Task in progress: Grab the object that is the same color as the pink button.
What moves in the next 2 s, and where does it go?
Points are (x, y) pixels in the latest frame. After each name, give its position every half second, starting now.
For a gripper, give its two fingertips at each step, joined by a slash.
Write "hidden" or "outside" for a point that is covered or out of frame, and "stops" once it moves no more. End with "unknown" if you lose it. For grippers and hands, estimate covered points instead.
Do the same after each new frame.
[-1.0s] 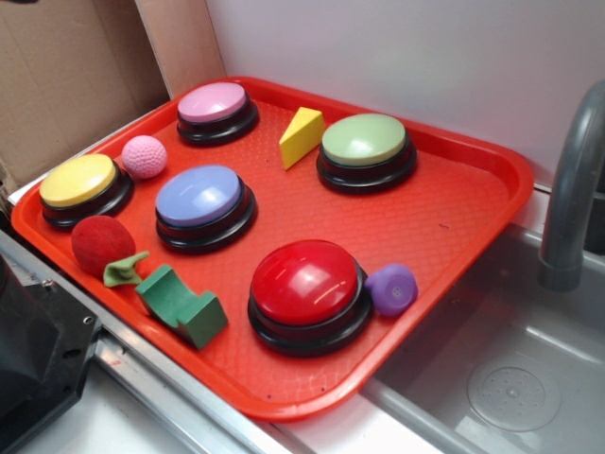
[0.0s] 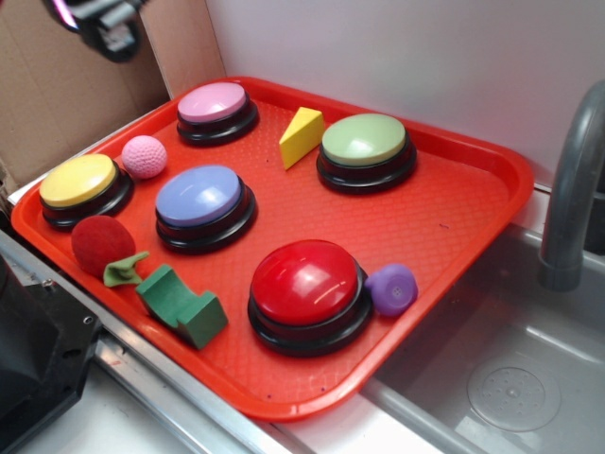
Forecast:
pink golf ball: (145, 157) (145, 157) (145, 157) (141, 158) (135, 149)
robot's right gripper: (94, 37)/(130, 60) (140, 89)/(173, 108) (139, 135)/(169, 158) (123, 149)/(154, 175) (128, 144)/(150, 159)

